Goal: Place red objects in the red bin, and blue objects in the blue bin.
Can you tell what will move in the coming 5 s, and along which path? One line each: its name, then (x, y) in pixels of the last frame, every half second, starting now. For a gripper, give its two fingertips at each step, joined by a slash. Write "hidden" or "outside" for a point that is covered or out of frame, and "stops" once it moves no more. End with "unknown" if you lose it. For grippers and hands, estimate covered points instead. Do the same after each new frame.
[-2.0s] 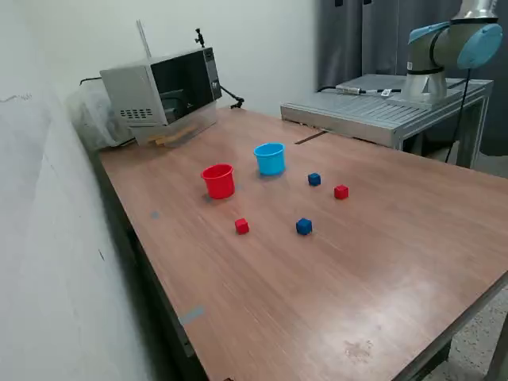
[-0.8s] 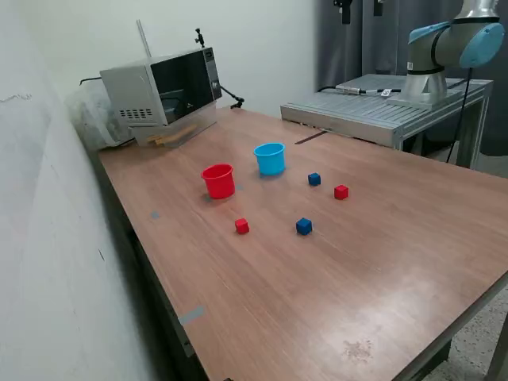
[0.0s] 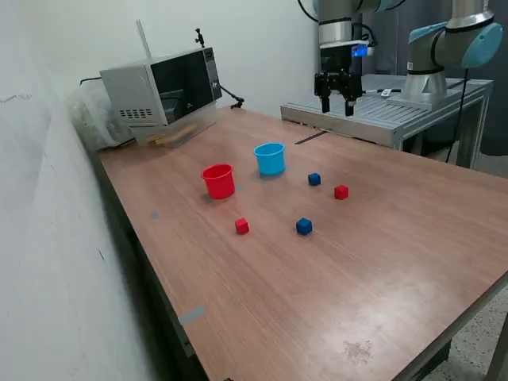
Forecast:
blue cube: (314, 179) (314, 179) (314, 179) (314, 179) (314, 179) (314, 179) (315, 180) (314, 177) (305, 164) (278, 135) (260, 125)
gripper: (327, 112)/(349, 115) (318, 135)/(338, 141) (313, 146)/(332, 154) (311, 156)/(330, 164) (312, 164)/(330, 173) (310, 168)/(328, 177) (311, 175)/(319, 179) (314, 179)/(314, 179) (305, 163)/(305, 163) (270, 128)/(270, 128) (259, 123)/(259, 123)

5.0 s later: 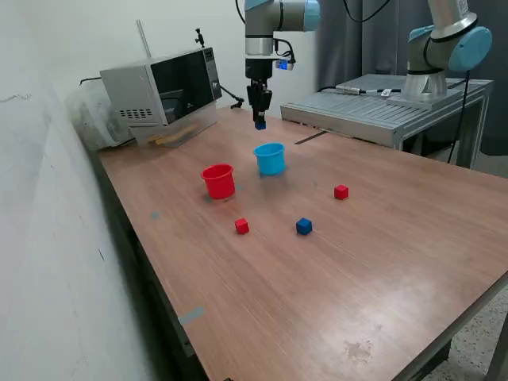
blue cube: (260, 125) (265, 129) (266, 156) hidden hidden hidden hidden hidden hidden hidden hidden
gripper: (259, 123)/(259, 123) (263, 128)/(263, 128) (259, 123)/(270, 129) (260, 115)/(273, 121) (289, 69)/(315, 69) (303, 69)/(339, 68) (298, 160)/(332, 167) (301, 204)/(333, 215) (301, 217)/(333, 228) (294, 218)/(325, 230) (305, 228)/(305, 228)

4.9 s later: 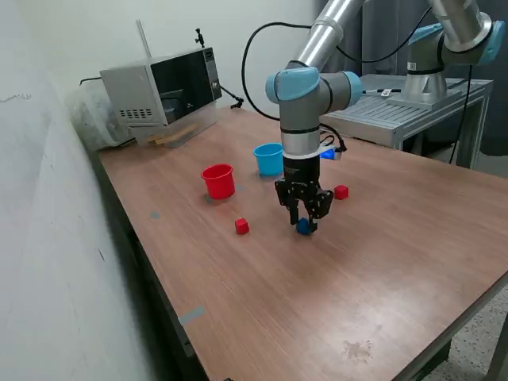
blue cube: (304, 226) (302, 225) (289, 152) (273, 120) (282, 126) (279, 130) (274, 133) (270, 135) (270, 138) (269, 140) hidden
gripper: (305, 228)/(305, 228) (304, 226)/(304, 226) (290, 160)/(290, 160) (274, 122)/(274, 122) (283, 129)/(283, 129) (281, 132)/(281, 132) (275, 137)/(275, 137) (271, 137)/(271, 137) (268, 137)/(268, 137) (264, 132)/(270, 136) (258, 118)/(271, 126)

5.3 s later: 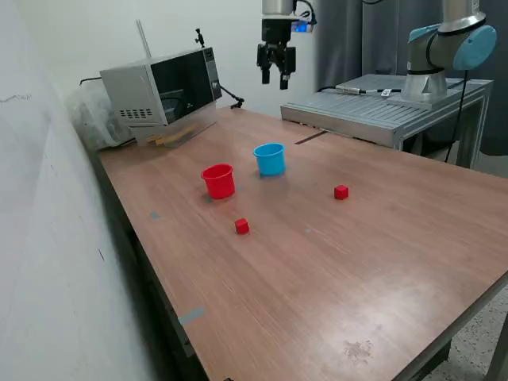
gripper: (266, 86)/(282, 91) (310, 43)/(340, 43) (334, 88)/(369, 89) (314, 158)/(341, 166) (311, 167)/(333, 176) (329, 162)/(355, 169) (334, 161)/(362, 168) (333, 166)/(361, 172) (334, 173)/(361, 180) (334, 179)/(361, 187) (335, 185)/(361, 193)

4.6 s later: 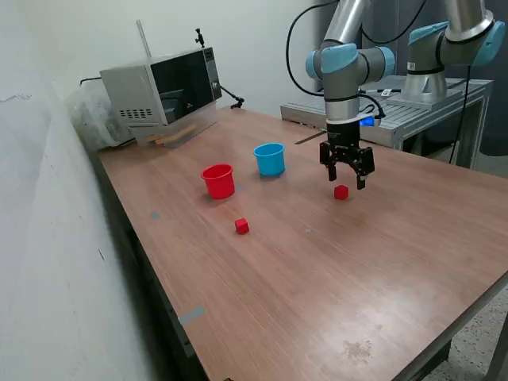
red cube: (341, 192) (341, 192) (341, 192) (337, 191) (314, 159) (254, 125) (224, 132) (218, 140) (219, 146) hidden hidden
gripper: (334, 180)/(361, 188) (334, 186)/(360, 194) (338, 192)/(350, 196) (337, 194)/(337, 194) (313, 163)/(313, 163) (255, 130)/(255, 130) (220, 135)/(220, 135) (217, 144)/(217, 144) (219, 150)/(219, 150) (216, 150)/(216, 150) (213, 140)/(219, 150)

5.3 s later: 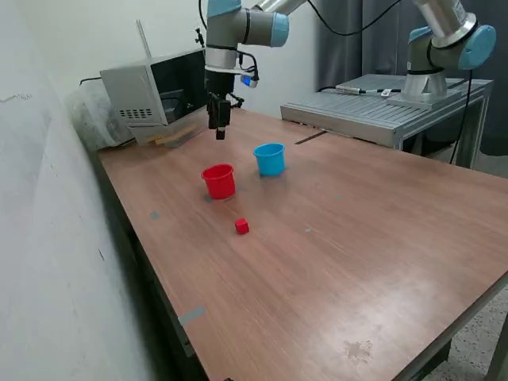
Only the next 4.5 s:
red cube: (241, 226) (241, 226) (241, 226) (241, 226) (241, 226) (241, 226) (241, 225) (239, 222) (238, 218) (237, 216)
gripper: (213, 129)/(220, 139) (225, 100)/(240, 108) (254, 120)/(279, 128) (266, 171)/(293, 182) (253, 196)/(273, 210) (235, 203)/(249, 218) (231, 210)/(243, 225) (232, 212)/(245, 228) (240, 226)/(240, 226) (232, 195)/(232, 195)

